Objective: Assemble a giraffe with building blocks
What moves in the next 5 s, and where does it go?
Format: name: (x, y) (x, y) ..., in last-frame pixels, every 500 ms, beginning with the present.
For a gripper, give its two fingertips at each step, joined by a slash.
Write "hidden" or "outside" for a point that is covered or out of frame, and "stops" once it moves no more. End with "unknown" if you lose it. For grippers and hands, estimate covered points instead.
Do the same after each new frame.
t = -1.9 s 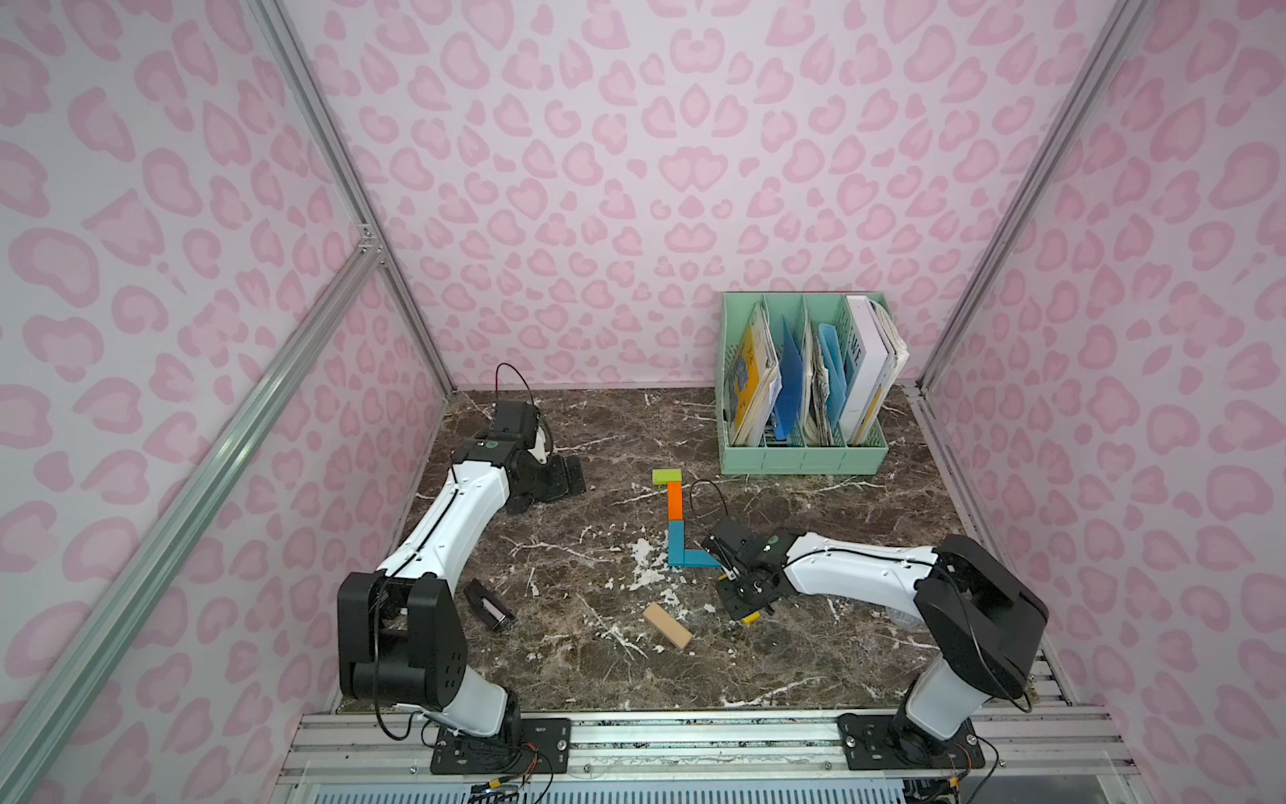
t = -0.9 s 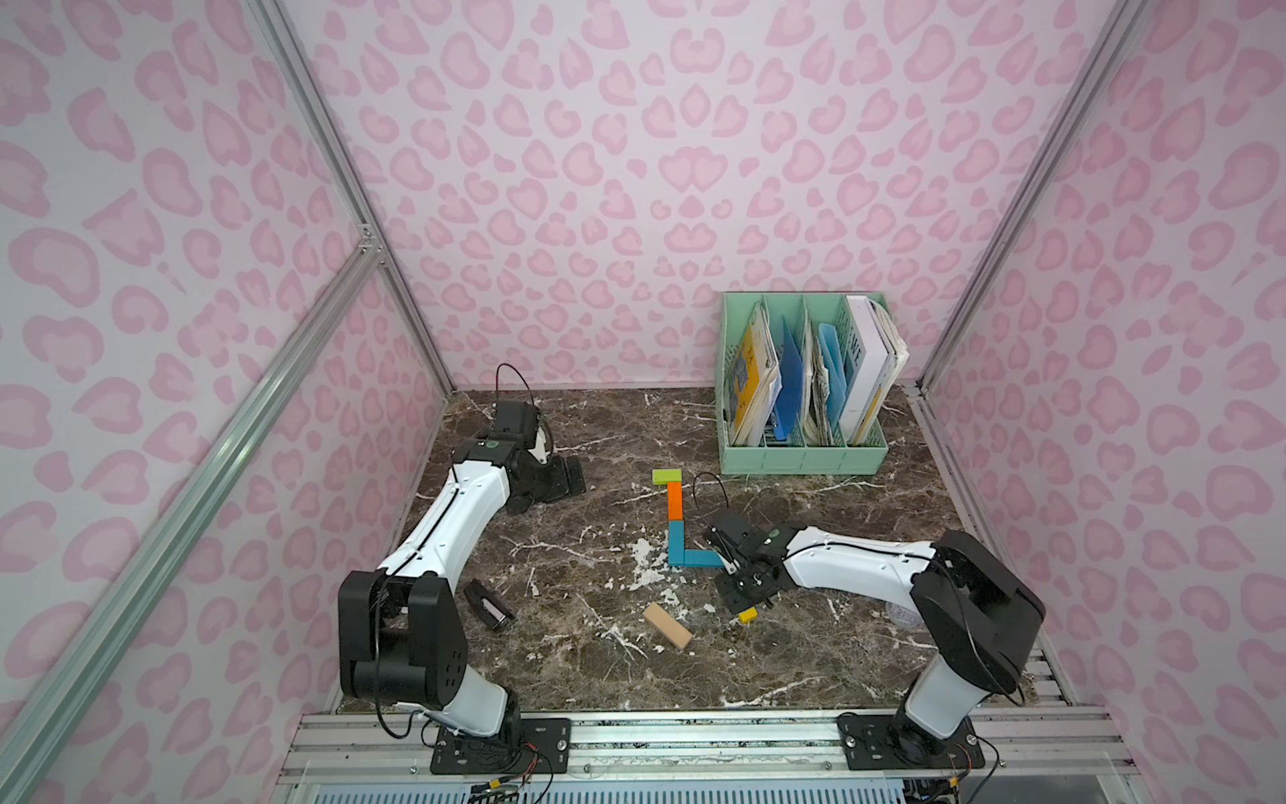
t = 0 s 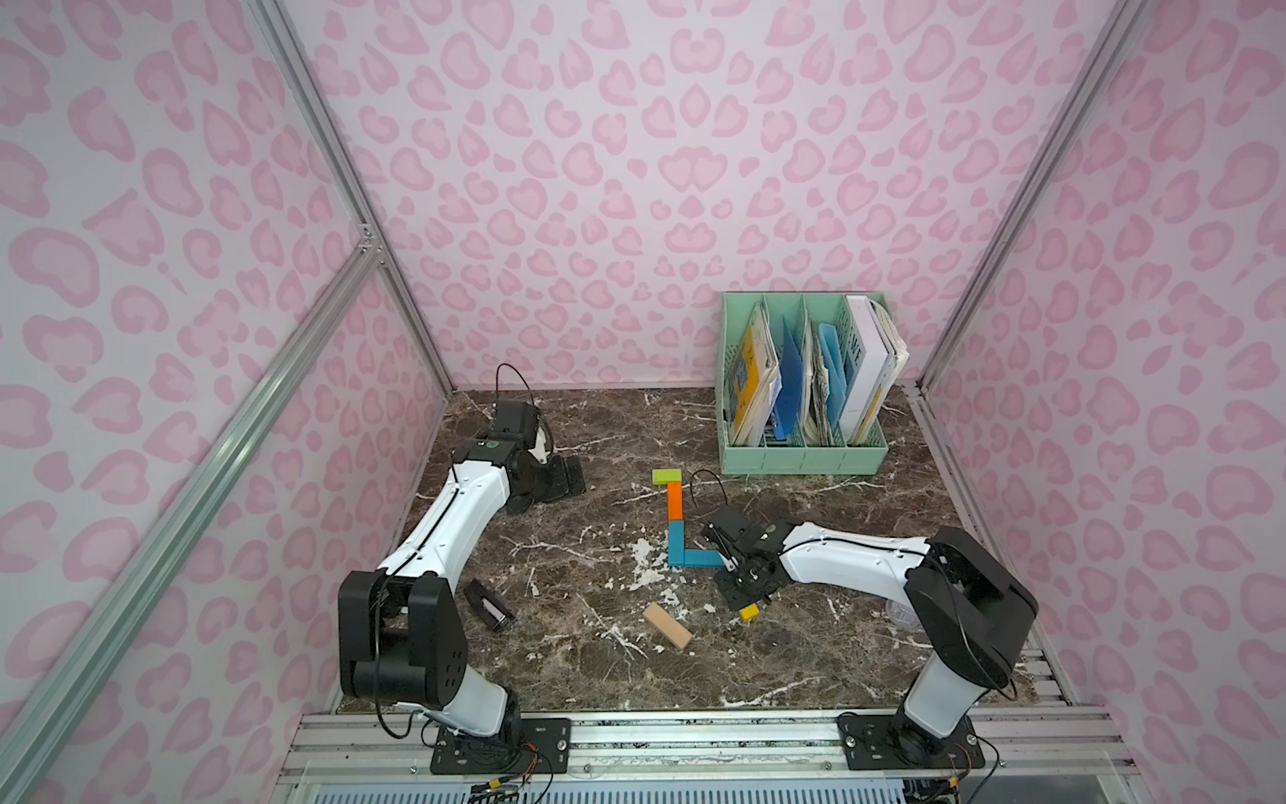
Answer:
tan wooden block: (667, 625) (667, 625) (667, 625) (667, 625) (667, 625) (666, 628) (655, 631) (631, 631) (631, 631) (630, 632) (631, 621)
robot's left gripper: (536, 500)/(583, 484) (536, 500)/(583, 484) (540, 502)/(587, 487) (618, 618)/(668, 598) (666, 629)/(694, 590) (660, 648)/(682, 611) (629, 635)/(646, 619) (580, 586)/(615, 582) (634, 631)/(661, 607) (627, 646)/(651, 622) (625, 641)/(638, 631)
robot's right gripper: (730, 597)/(747, 589) (729, 595)/(746, 587) (705, 541)/(740, 526) (768, 515)/(806, 512) (772, 514)/(808, 512) (773, 519)/(809, 517) (773, 521)/(808, 519) (770, 525)/(804, 523) (768, 529)/(802, 528) stops

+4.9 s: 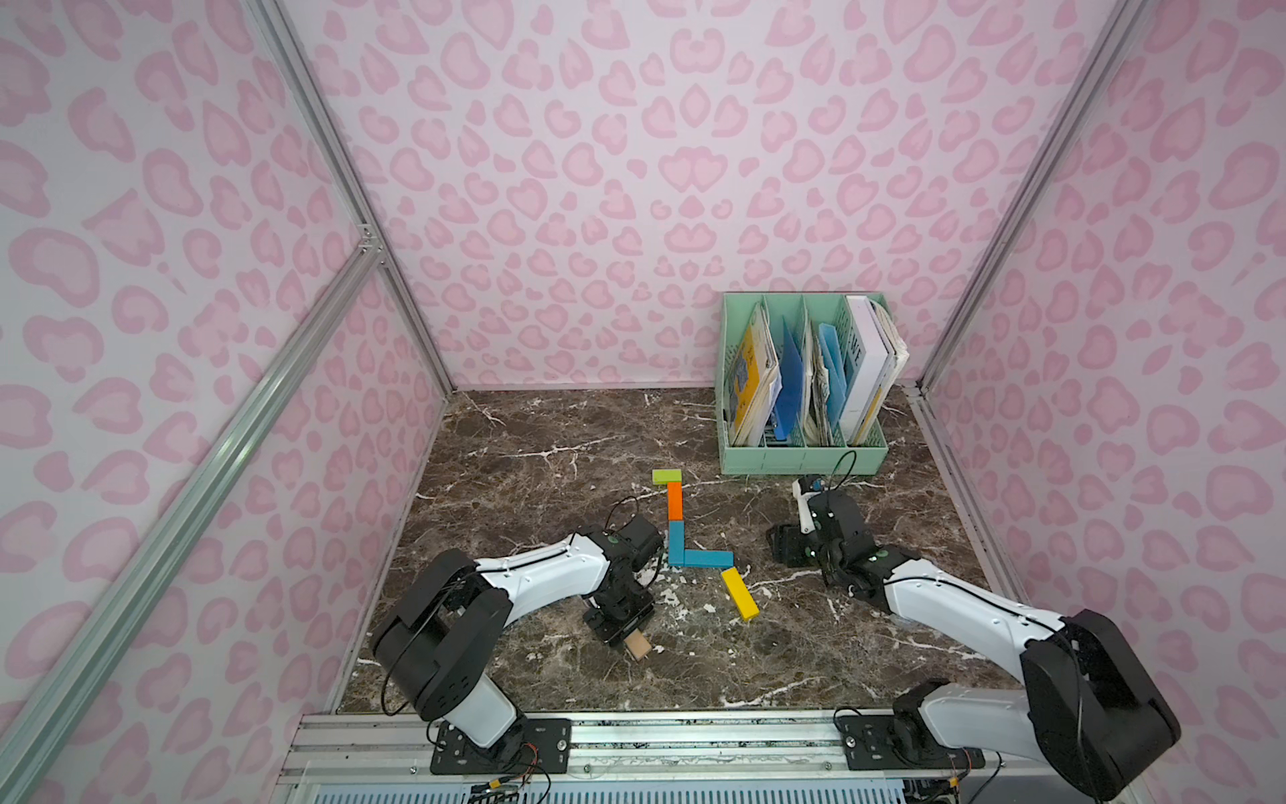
tan wooden block: (629, 633) (637, 573) (653, 599) (667, 593) stops
robot's left gripper: (622, 647)/(640, 629) (630, 576)/(646, 573) (644, 600)/(659, 608) (662, 594)/(676, 601) (658, 594)/(676, 603) (651, 594)/(675, 605) (657, 601)/(677, 609) (656, 601)/(670, 606) (654, 595)/(668, 601) (648, 594)/(674, 604) (637, 564)/(688, 578)

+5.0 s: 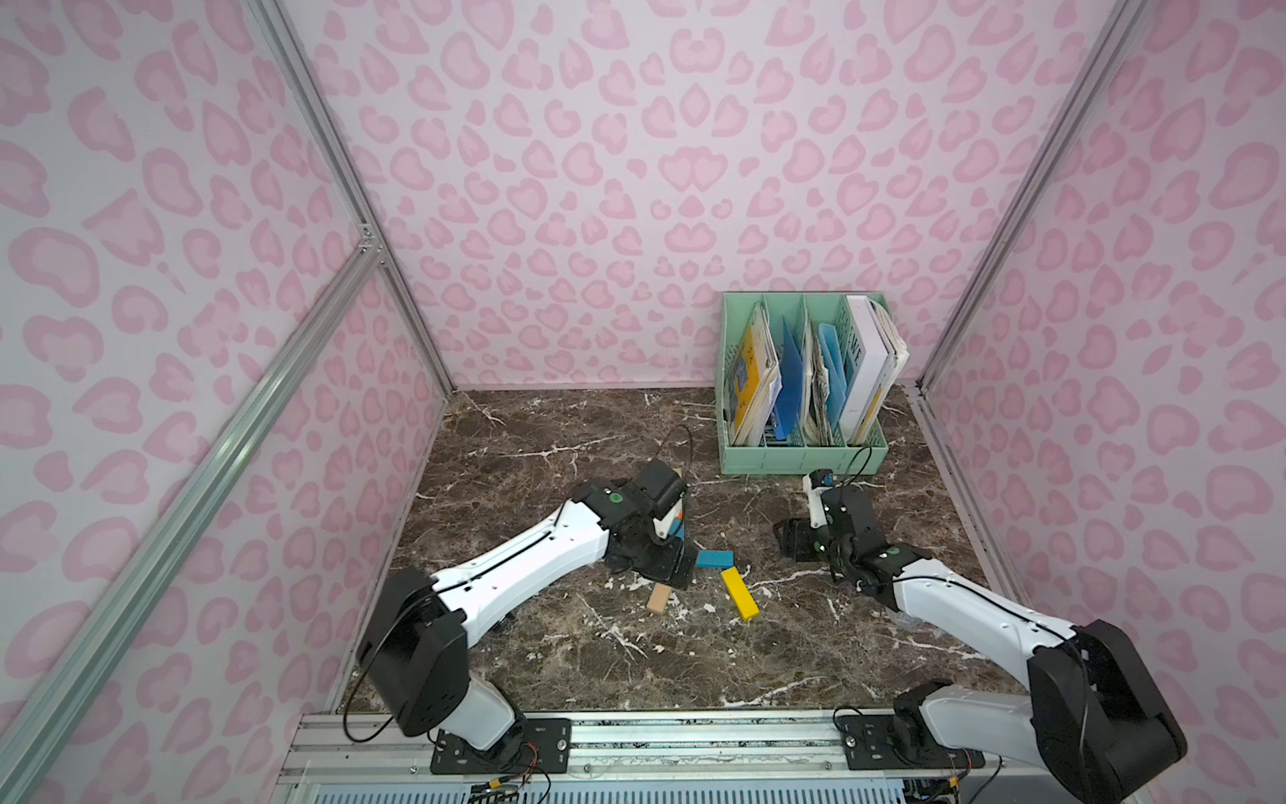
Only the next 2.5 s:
robot's left gripper: (637, 564)/(688, 578) (468, 516)/(523, 485) (482, 517)/(534, 513) (509, 515)/(556, 515) (504, 495)/(553, 493) (504, 495)/(553, 493)
robot's right gripper: (774, 528)/(806, 528) (821, 495)/(873, 496) (852, 517)/(908, 519) (854, 496)/(909, 497) (867, 485)/(921, 494) (865, 485)/(919, 494)

